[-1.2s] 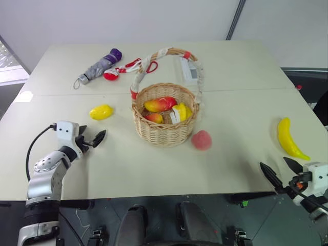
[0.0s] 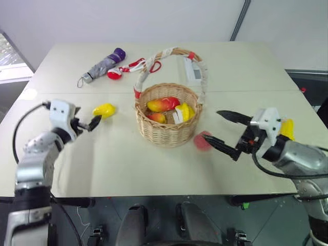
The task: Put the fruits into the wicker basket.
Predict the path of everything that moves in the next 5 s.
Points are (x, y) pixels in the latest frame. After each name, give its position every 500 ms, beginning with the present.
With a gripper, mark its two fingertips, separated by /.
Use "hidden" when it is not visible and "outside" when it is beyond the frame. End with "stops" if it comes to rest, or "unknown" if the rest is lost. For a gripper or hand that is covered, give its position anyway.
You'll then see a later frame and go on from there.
yellow lemon: (104, 111) (104, 110) (109, 105) (137, 106) (168, 118) (167, 120) (165, 122) (168, 123) (171, 124) hidden hidden
pink peach: (203, 141) (203, 141) (205, 141) (205, 142) (202, 137) (200, 128) (198, 119) (177, 107) (160, 113) (150, 118) (149, 118)
yellow banana: (291, 142) (292, 142) (293, 144) (294, 144) (290, 142) (290, 142) (289, 141) (293, 143) (294, 143) (289, 139) (282, 131)
left gripper: (81, 107)/(101, 115) (91, 102)/(108, 112) (103, 100)/(117, 110) (135, 93)/(150, 107) (165, 94)/(181, 113) (152, 100)/(167, 120) (140, 106)/(154, 127) (138, 109)/(151, 131) (160, 113)/(170, 138) (196, 126)/(204, 155) (183, 124)/(190, 151)
right gripper: (201, 135)/(216, 112) (186, 138)/(199, 112) (184, 138)/(196, 111) (195, 134)/(208, 110) (201, 131)/(216, 110) (194, 128)/(209, 107) (186, 125)/(202, 104) (171, 112)/(188, 92) (191, 117)/(209, 98) (266, 138)/(288, 133) (271, 137)/(281, 131)

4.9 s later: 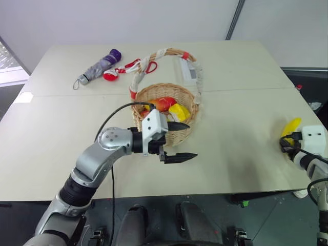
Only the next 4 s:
yellow lemon: hidden (163, 122) (166, 122) (171, 124) (167, 121) (167, 120) hidden hidden hidden
pink peach: (149, 118) (149, 119) (152, 119) (156, 119) (153, 117) (171, 110) (220, 95) (240, 90) (237, 90)
yellow banana: (291, 135) (244, 115) (167, 99) (171, 110) (169, 109) (189, 105) (240, 97) (261, 94) (259, 94)
wicker basket: (166, 107) (165, 107) (167, 107) (171, 107) (168, 105) (188, 100) (241, 91) (263, 87) (260, 87)
left gripper: (191, 127)/(198, 155) (151, 111)/(161, 134) (134, 111)/(147, 132) (135, 111)/(149, 131) (132, 114)/(147, 132) (142, 116)/(156, 134) (165, 119)/(178, 139) (156, 119)/(170, 137) (125, 119)/(142, 131)
right gripper: (280, 140)/(290, 134) (236, 124)/(247, 116) (166, 112)/(175, 100) (170, 124)/(176, 104) (188, 107)/(199, 99) (213, 91)/(224, 91) (265, 90)/(274, 92) (264, 101)/(277, 101) (221, 128)/(241, 115)

